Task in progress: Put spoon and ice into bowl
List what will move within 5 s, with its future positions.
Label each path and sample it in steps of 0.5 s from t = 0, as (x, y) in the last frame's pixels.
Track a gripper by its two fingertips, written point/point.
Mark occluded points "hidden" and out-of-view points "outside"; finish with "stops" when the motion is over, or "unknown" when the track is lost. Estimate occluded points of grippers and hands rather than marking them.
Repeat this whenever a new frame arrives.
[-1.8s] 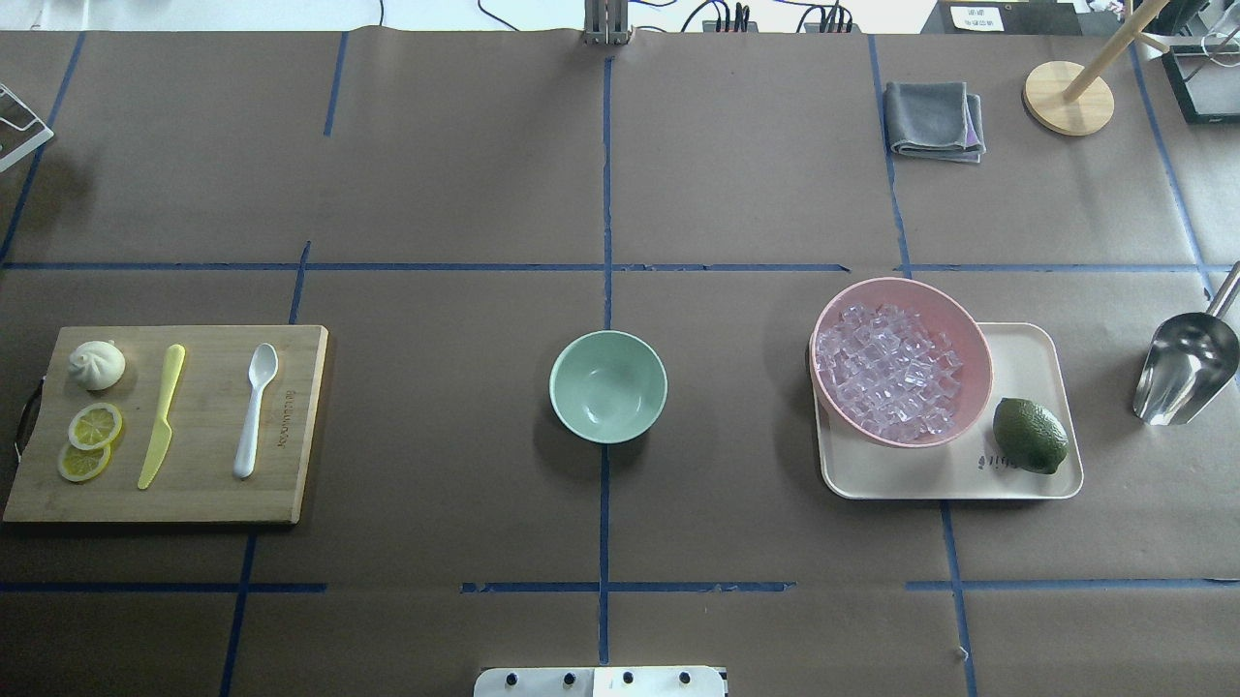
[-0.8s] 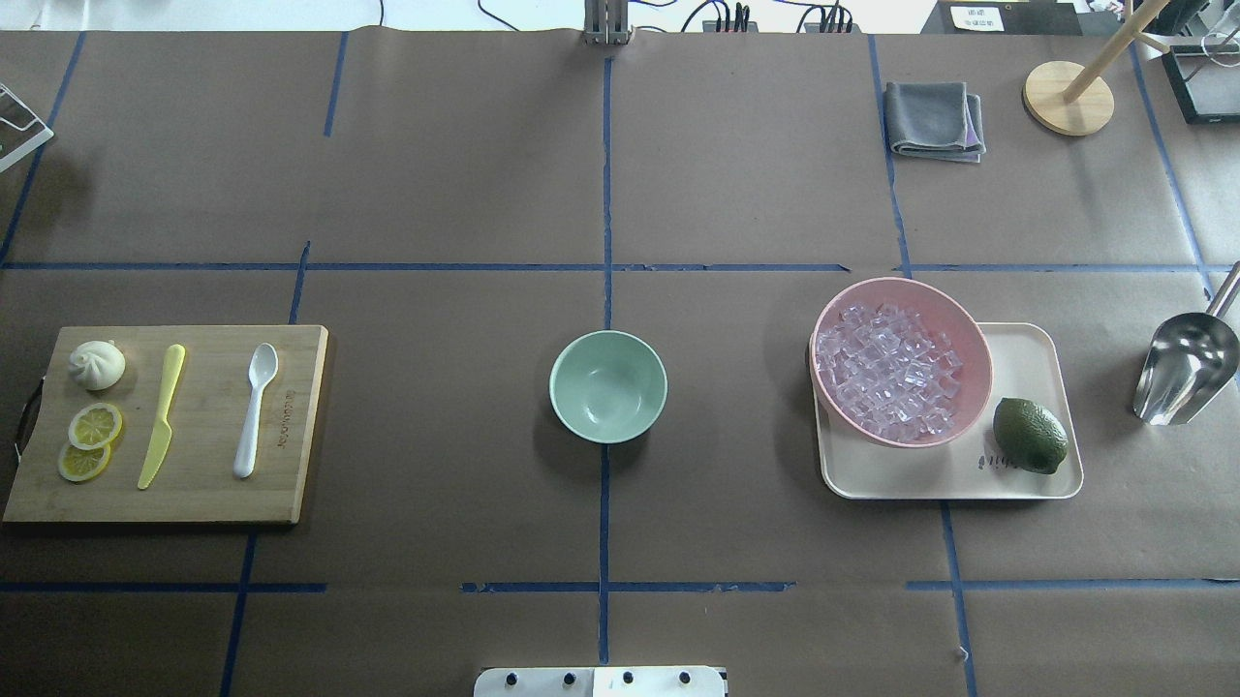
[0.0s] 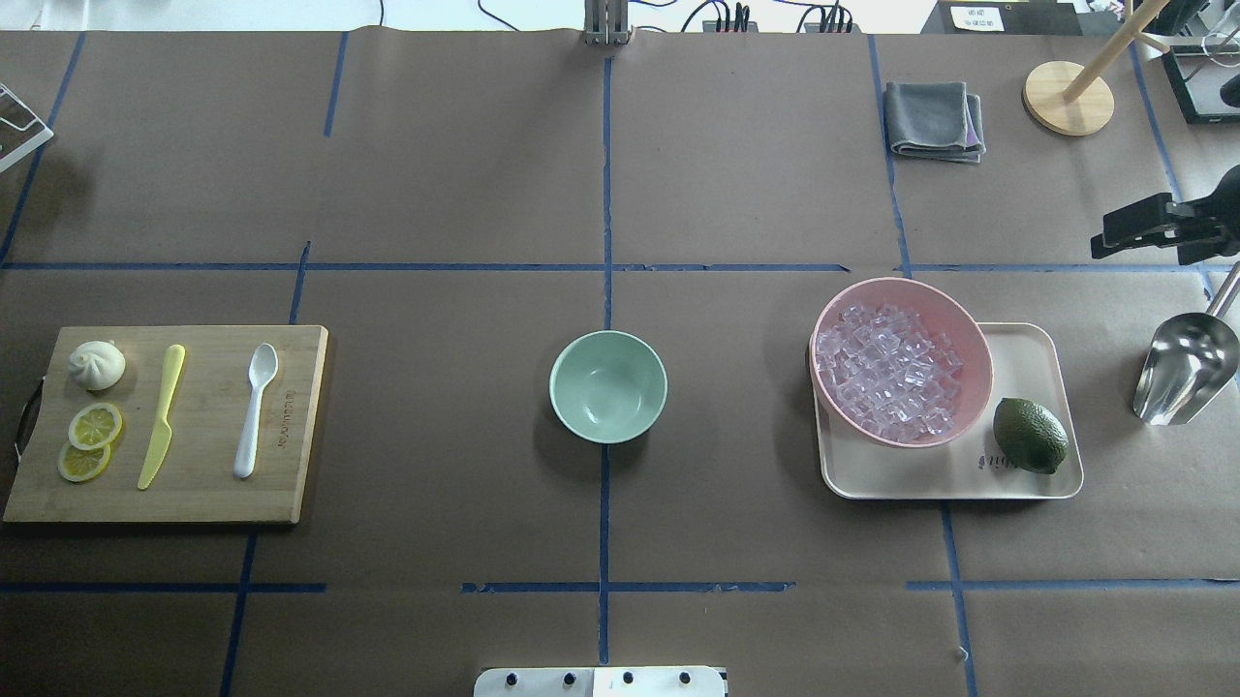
white plastic spoon: (256, 405) (256, 405) (256, 405) (256, 405) (256, 405) (256, 405) (256, 405) (279, 389) (307, 371) (419, 342) (524, 358)
robot's left gripper: outside outside outside (64, 330)/(139, 328) (172, 397)/(246, 394) (208, 421)/(280, 422) (232, 423)/(279, 424) (247, 424)/(262, 424) (271, 407)/(286, 407) (408, 353)/(423, 354) (529, 378)/(545, 382)
robot's right gripper: (1099, 248)/(1180, 254) (1080, 266)/(1160, 260) (1187, 290)/outside (1202, 292)/outside stops

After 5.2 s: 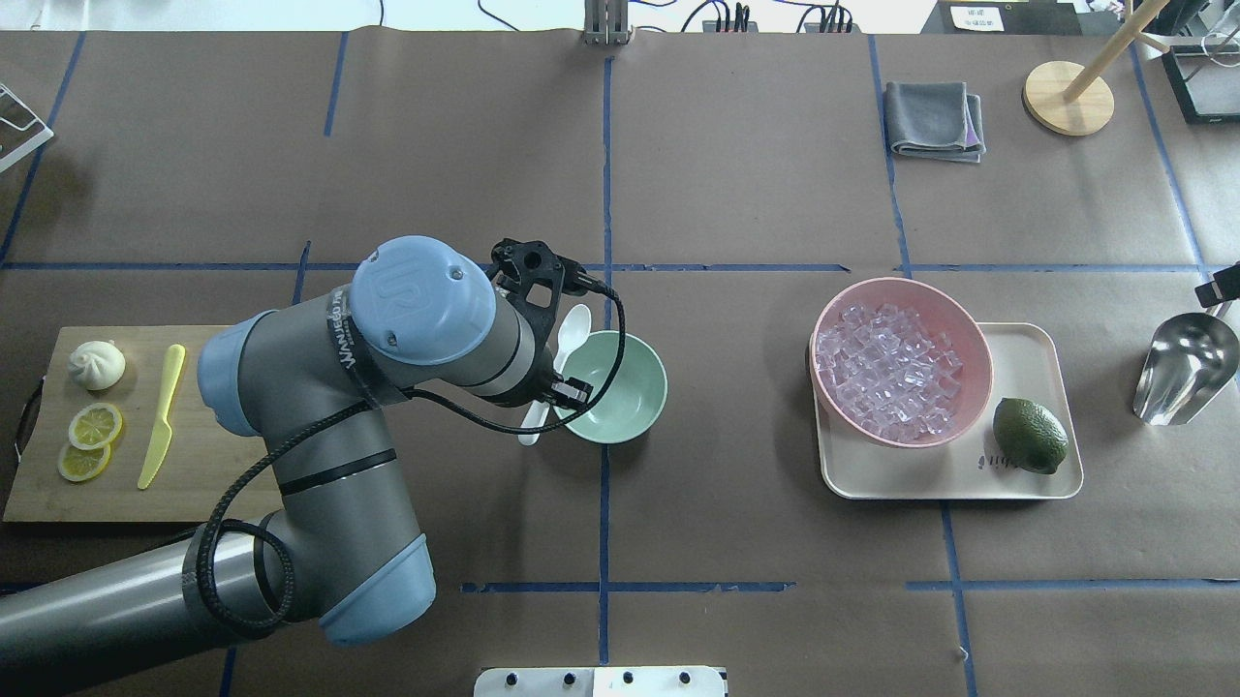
white plastic spoon: (554, 370) (574, 380) (587, 397) (591, 409) stops
robot's left gripper: (542, 387)/(556, 392) (560, 392)/(574, 400) (559, 405)/(582, 420) (530, 388)/(595, 428) (369, 318)/(440, 354) (72, 245)/(151, 270) outside outside outside stops
robot's right gripper: (1204, 296)/outside (1205, 297)/outside (1206, 298)/outside (1203, 294)/outside (1190, 278)/outside (1188, 275)/outside (1189, 276)/outside (1188, 275)/outside (1100, 250)/(1178, 248) (947, 271)/(1026, 280) (886, 324)/(968, 333)

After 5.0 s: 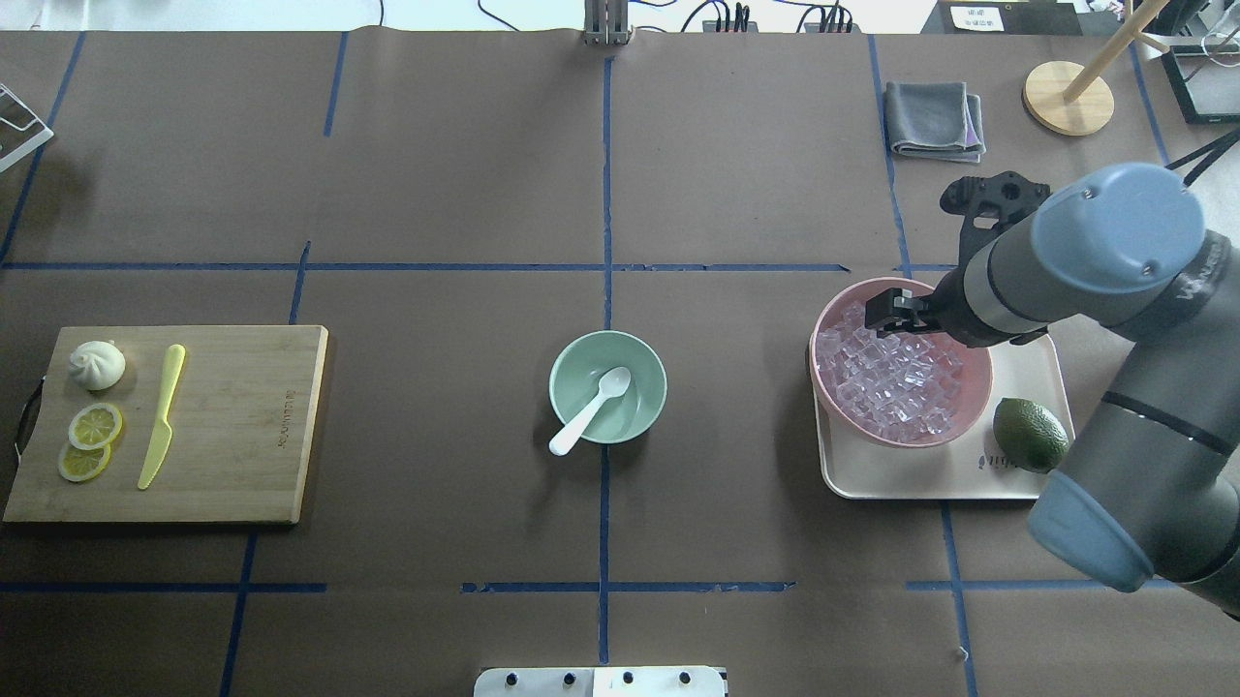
clear ice cube: (907, 366) (907, 366) (907, 366) (896, 366) (840, 367) (785, 367) (736, 368) hidden hidden hidden (624, 370)
robot's right gripper: (883, 328)/(965, 336) (869, 361)/(947, 367) (882, 362)/(949, 367) (897, 365)/(935, 368) (901, 365)/(923, 367) (846, 348)/(868, 351) (715, 357)/(736, 363) (627, 364)/(647, 373) (604, 371)/(622, 380) (599, 369)/(632, 385) (587, 325)/(659, 354)

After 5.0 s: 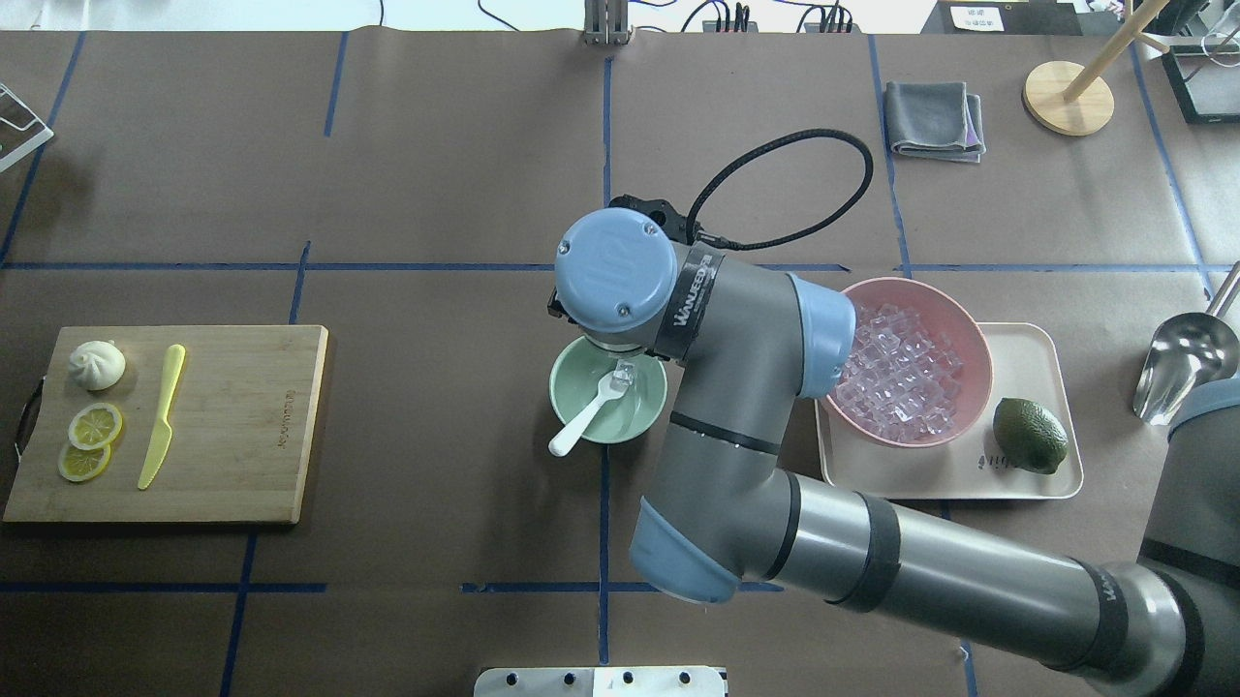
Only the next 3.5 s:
robot's right gripper: (591, 319)/(664, 347) (750, 201)/(829, 214) (1024, 147)/(1109, 142) outside outside outside stops

